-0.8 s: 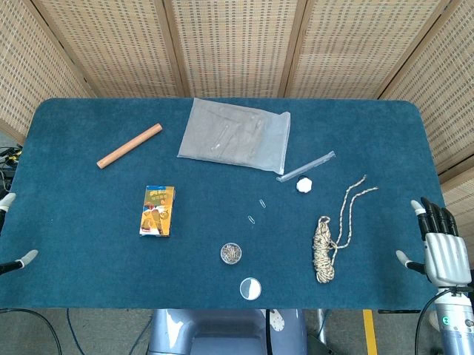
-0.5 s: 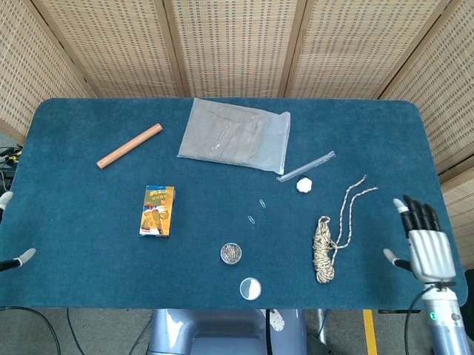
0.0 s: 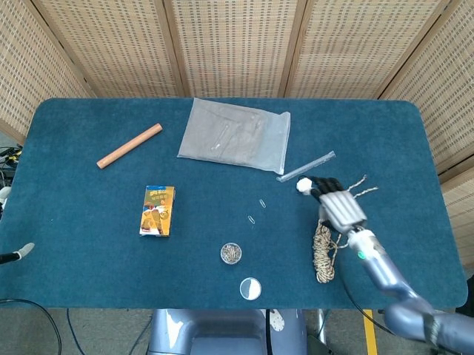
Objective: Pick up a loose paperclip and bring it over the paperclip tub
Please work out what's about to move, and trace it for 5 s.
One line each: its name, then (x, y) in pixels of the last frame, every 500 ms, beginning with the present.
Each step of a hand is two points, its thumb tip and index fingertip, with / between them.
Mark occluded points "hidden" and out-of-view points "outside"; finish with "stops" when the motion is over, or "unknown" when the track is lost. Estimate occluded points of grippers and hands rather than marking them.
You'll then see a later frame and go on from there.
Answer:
silver paperclip: (262, 203) hidden hidden (265, 206) (266, 206) (267, 206) (266, 206) (266, 206) (266, 206) (266, 206) (259, 214)
right robot hand: (321, 217)/(304, 192) (268, 215)/(254, 200) (265, 214)/(253, 204) (273, 212)/(263, 204) (284, 212)/(276, 205) (279, 212)/(274, 201) (268, 210)/(266, 198) (265, 208)/(264, 200) (266, 208)/(265, 201) (266, 208)/(266, 203) (260, 216)/(260, 213)

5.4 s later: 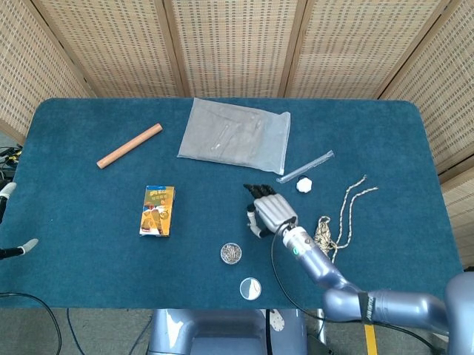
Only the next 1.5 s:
silver paperclip: (250, 225) (240, 253) (230, 253) hidden
right robot hand: (252, 226)/(252, 223) (242, 254)/(242, 251) (230, 255)/(229, 249) (230, 260)/(221, 240)

